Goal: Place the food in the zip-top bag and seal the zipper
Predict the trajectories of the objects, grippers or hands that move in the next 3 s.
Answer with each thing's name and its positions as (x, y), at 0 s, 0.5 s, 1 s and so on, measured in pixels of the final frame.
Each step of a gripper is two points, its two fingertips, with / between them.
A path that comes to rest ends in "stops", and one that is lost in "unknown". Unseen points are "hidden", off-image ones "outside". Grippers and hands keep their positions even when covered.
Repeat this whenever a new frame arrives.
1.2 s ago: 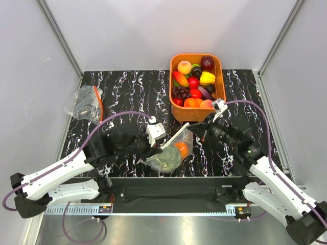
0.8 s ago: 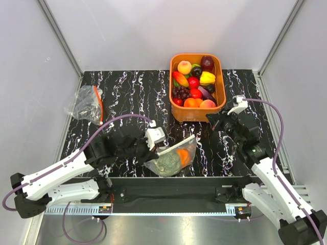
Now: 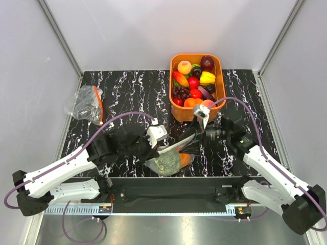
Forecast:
clear zip-top bag with white zipper: (171, 158) (171, 158) (180, 148) (184, 142) (184, 136) (186, 131) (189, 129)
green netted melon: (168, 163) (167, 162) (178, 152) (182, 145) (180, 139) (181, 132) (184, 128)
orange fruit: (182, 158) (181, 158) (193, 148) (198, 144) (196, 146) stops
robot's left gripper: (159, 154)/(159, 154) (158, 155)/(158, 155) (160, 148)/(160, 149) (157, 149)/(157, 149) (151, 126)/(151, 126) (137, 110)/(154, 115) (116, 127)/(133, 133)
robot's right gripper: (179, 151)/(179, 138) (176, 145)/(176, 145) (185, 129)/(185, 129) (193, 123)/(193, 123) (192, 118)/(193, 118) (191, 102)/(207, 101) (226, 113)/(243, 112)

